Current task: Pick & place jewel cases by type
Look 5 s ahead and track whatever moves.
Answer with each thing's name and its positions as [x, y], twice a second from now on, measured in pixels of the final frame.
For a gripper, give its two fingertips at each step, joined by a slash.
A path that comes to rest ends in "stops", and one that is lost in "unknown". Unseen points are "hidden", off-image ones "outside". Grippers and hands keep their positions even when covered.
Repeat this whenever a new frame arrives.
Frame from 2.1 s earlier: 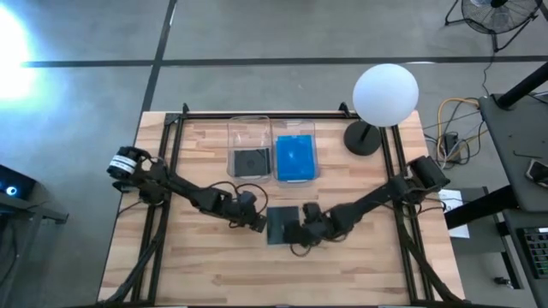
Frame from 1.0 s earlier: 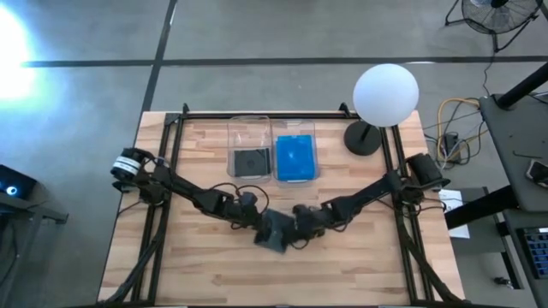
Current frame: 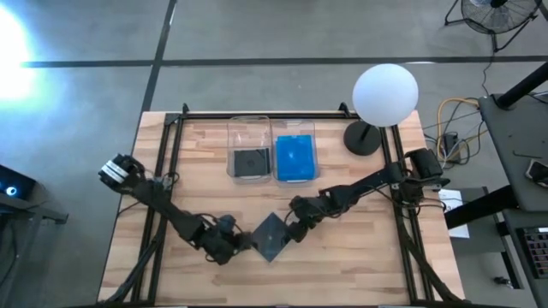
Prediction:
black jewel case: [271, 237] [271, 237] [269, 238] [267, 239] [266, 237] [269, 238] [272, 239] [269, 242] [265, 246] [260, 250] [259, 246]
robot's left gripper: [247, 246]/[252, 245] [258, 253]/[262, 252] [255, 248]/[260, 247] [254, 247]/[259, 246] [254, 246]/[259, 247] [251, 252]/[256, 253] [249, 248]/[254, 248] [251, 246]/[256, 246] [249, 246]/[253, 248] stops
robot's right gripper: [289, 236]/[296, 229] [289, 242]/[295, 234] [286, 249]/[290, 242] [281, 248]/[284, 242] [279, 248]/[279, 241] [274, 242]/[275, 235] [288, 238]/[296, 233] [280, 244]/[288, 239] [279, 256]/[282, 247] [270, 256]/[274, 248] [253, 247]/[256, 236]

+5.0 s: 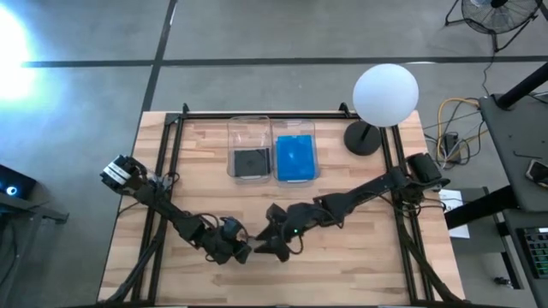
black jewel case: [259, 246] [258, 245] [256, 244] [258, 241] [266, 234] [267, 234] [264, 239] [259, 240] [254, 241] stops
robot's right gripper: [253, 247]/[256, 236] [255, 249]/[259, 237] [252, 254]/[256, 242] [246, 237]/[253, 228] [262, 226]/[273, 221] [276, 221]/[286, 215] [272, 237]/[280, 232] [274, 241]/[282, 236] [264, 238]/[271, 234] [246, 243]/[252, 237] [253, 247]/[260, 241]

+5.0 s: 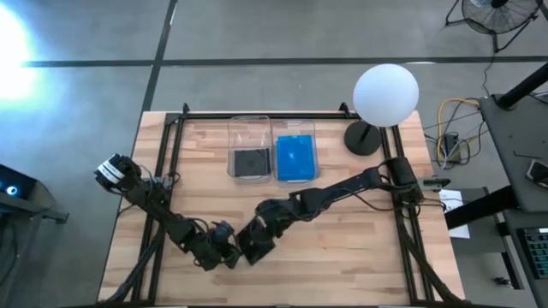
black jewel case: [254, 241] [254, 242] [254, 239] [252, 213] [250, 187] [248, 161] stops
robot's left gripper: [238, 250]/[242, 253] [240, 246]/[244, 250] [241, 243]/[244, 247] [222, 240]/[224, 244] [214, 211]/[215, 213] [207, 197]/[208, 200] [203, 184]/[203, 186] [209, 179]/[209, 183] [234, 175]/[233, 178] [225, 167]/[223, 170] [218, 176]/[214, 180]
robot's right gripper: [253, 247]/[260, 241] [255, 245]/[259, 242] [257, 242]/[259, 242] [258, 220]/[259, 220] [260, 155]/[262, 155] [249, 156]/[251, 156] [264, 155]/[276, 150] [270, 181]/[277, 169] [305, 167]/[312, 162] [344, 160]/[347, 155] [366, 174]/[363, 168]

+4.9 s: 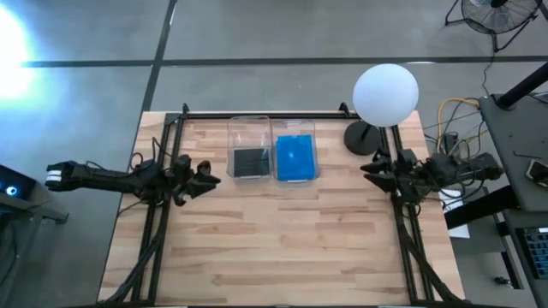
robot's left gripper: [218, 179]/[213, 183] [220, 174]/[216, 178] [214, 176]/[211, 179] [201, 171]/[196, 175] [215, 183]/[213, 186] stops
robot's right gripper: [361, 175]/[358, 168] [354, 179]/[352, 172] [347, 189]/[346, 182] [349, 188]/[348, 181] [349, 188]/[348, 181] [349, 188]/[348, 181] [348, 178]/[348, 172] [349, 175]/[348, 170] [347, 178]/[347, 172] [362, 214]/[357, 206] [362, 213]/[357, 206]

